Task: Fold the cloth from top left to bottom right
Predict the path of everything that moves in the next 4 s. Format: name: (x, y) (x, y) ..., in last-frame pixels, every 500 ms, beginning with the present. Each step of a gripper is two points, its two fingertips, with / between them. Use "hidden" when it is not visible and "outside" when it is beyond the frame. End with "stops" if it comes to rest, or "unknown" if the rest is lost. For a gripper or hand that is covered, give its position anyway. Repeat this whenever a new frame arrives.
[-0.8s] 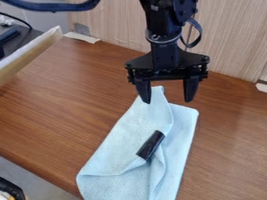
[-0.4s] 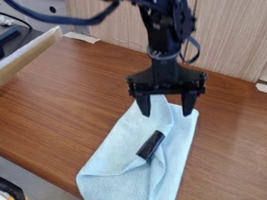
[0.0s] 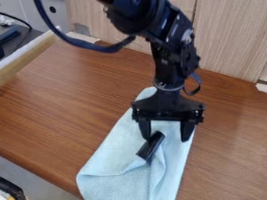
light blue cloth with black tape: (140, 161) (140, 163) (133, 146) (111, 121) (100, 110) (95, 104) stops
black robot gripper: (147, 139)/(184, 141) (146, 146)/(181, 146) (138, 129)/(169, 125) (111, 106)/(138, 98) (96, 96)/(121, 87) (88, 89)/(113, 79) (83, 75)/(109, 63) (79, 72)/(107, 59) (78, 71)/(107, 58)

